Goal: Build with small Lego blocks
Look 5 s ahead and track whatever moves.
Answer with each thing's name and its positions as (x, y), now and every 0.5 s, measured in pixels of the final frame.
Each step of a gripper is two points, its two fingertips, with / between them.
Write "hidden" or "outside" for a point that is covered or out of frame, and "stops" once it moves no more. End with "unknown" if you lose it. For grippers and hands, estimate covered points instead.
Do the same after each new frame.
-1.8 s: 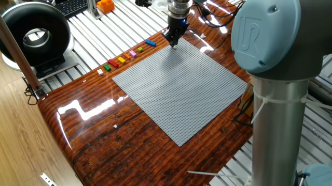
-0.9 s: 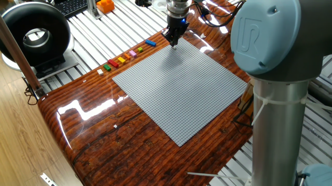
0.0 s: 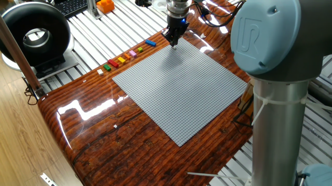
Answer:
gripper: (172, 44)/(173, 44) (172, 44)/(172, 44) (172, 44)/(172, 44) (171, 44)/(171, 43) (172, 43)/(172, 43) (172, 43)/(173, 43) (173, 43)/(174, 43) (171, 45)/(176, 43) (170, 46)/(177, 41) (168, 47)/(175, 41) (165, 47)/(169, 41)

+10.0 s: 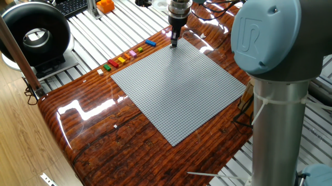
gripper: (174, 48)/(175, 43) (173, 48)/(175, 43) (172, 48)/(174, 43) (172, 47)/(174, 41) (171, 46)/(173, 41) (169, 46)/(172, 40) (168, 45)/(170, 40) (168, 44)/(169, 41) (170, 44)/(170, 42) (169, 45)/(170, 43) (168, 49)/(170, 43)

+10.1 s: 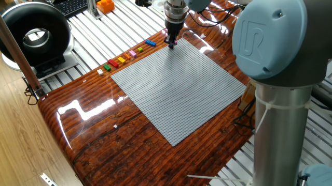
gripper: (172, 45)/(172, 45) (172, 46)/(172, 46) (172, 46)/(172, 46) (173, 46)/(173, 46) (172, 46)/(173, 46) (172, 47)/(172, 46) (172, 47)/(172, 47) (171, 47)/(172, 47) (173, 49)/(174, 48) (173, 50)/(178, 47) (174, 51)/(179, 47)

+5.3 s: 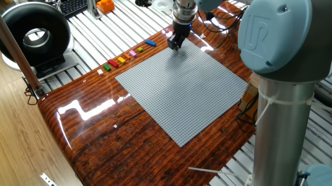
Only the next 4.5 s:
gripper: (175, 51)/(179, 47) (175, 50)/(179, 47) (175, 51)/(180, 47) (176, 51)/(181, 47) (177, 51)/(182, 47) (178, 50)/(183, 45) (177, 46)/(181, 44) (173, 42)/(174, 42) (165, 43)/(171, 39) (159, 45)/(167, 39)

